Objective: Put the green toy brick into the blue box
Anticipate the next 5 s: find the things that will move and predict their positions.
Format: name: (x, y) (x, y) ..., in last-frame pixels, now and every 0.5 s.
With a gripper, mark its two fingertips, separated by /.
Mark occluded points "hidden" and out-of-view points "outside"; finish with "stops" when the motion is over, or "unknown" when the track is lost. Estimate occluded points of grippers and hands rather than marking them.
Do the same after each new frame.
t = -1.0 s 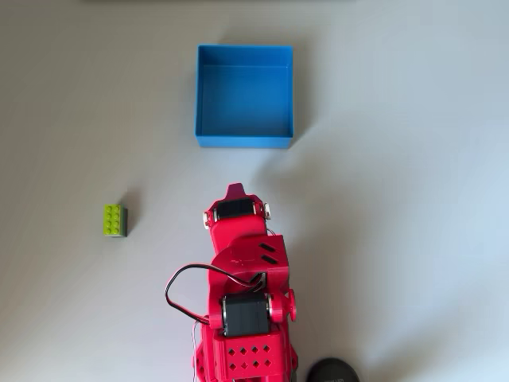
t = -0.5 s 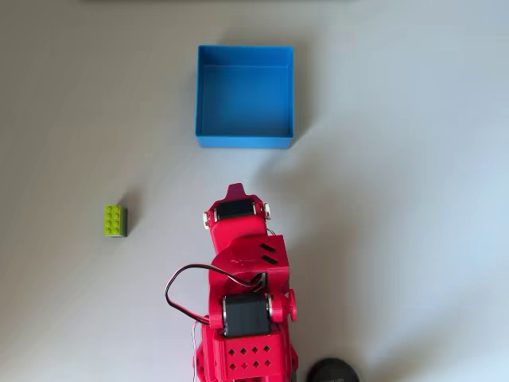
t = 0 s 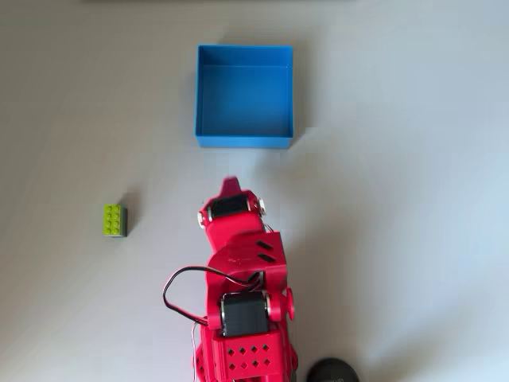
red robot gripper: (230, 177)/(231, 182) (189, 171)/(191, 176) (140, 173)/(144, 181) (116, 191)/(129, 211) (104, 197)/(124, 228) (103, 203)/(121, 233) (109, 208)/(119, 232) (95, 199)/(106, 222) (81, 189)/(93, 212) (128, 144)/(138, 167) (175, 99)/(184, 122)

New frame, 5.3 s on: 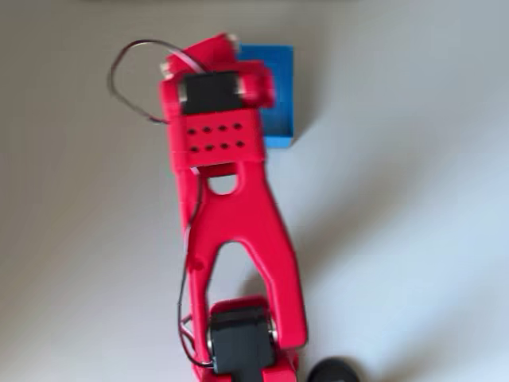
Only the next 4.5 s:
red robot gripper: (204, 72)/(211, 95) (228, 75)/(233, 98) (246, 74)/(249, 101) (241, 67)/(245, 102) (227, 69)/(231, 92) (222, 102)/(225, 115) (223, 154)/(224, 162) (226, 178)/(227, 183) (230, 183)/(231, 188) (233, 187)/(234, 192)

